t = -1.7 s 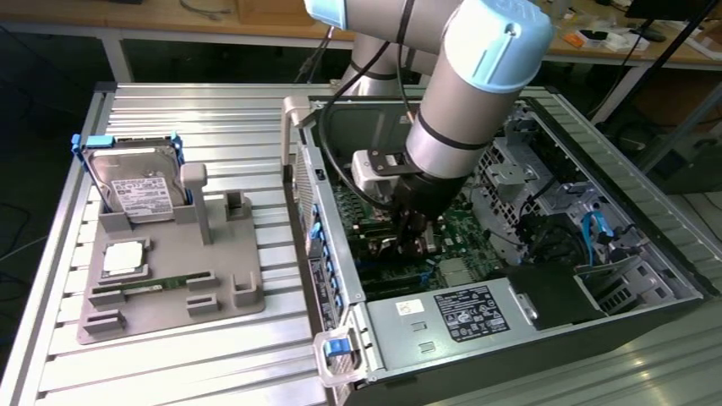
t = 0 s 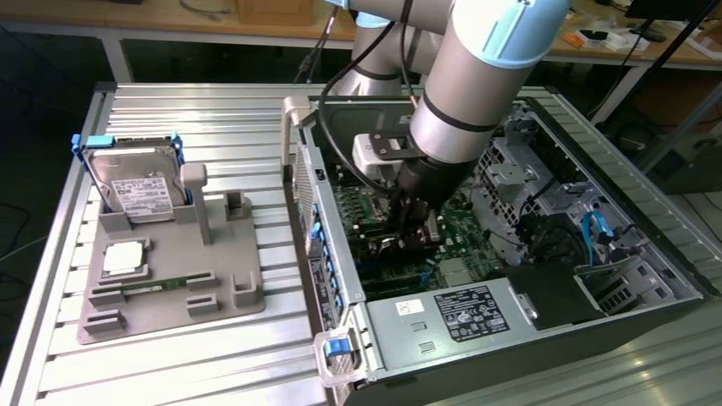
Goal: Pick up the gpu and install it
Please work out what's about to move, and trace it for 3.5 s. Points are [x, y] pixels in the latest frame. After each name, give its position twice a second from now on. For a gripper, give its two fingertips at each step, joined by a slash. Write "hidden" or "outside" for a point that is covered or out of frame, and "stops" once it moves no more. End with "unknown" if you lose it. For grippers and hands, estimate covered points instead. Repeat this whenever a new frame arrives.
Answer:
gripper: [376, 227]/[383, 246] [377, 224]/[384, 243] [376, 221]/[382, 240] [375, 221]/[380, 233] [377, 226]/[377, 226] stops

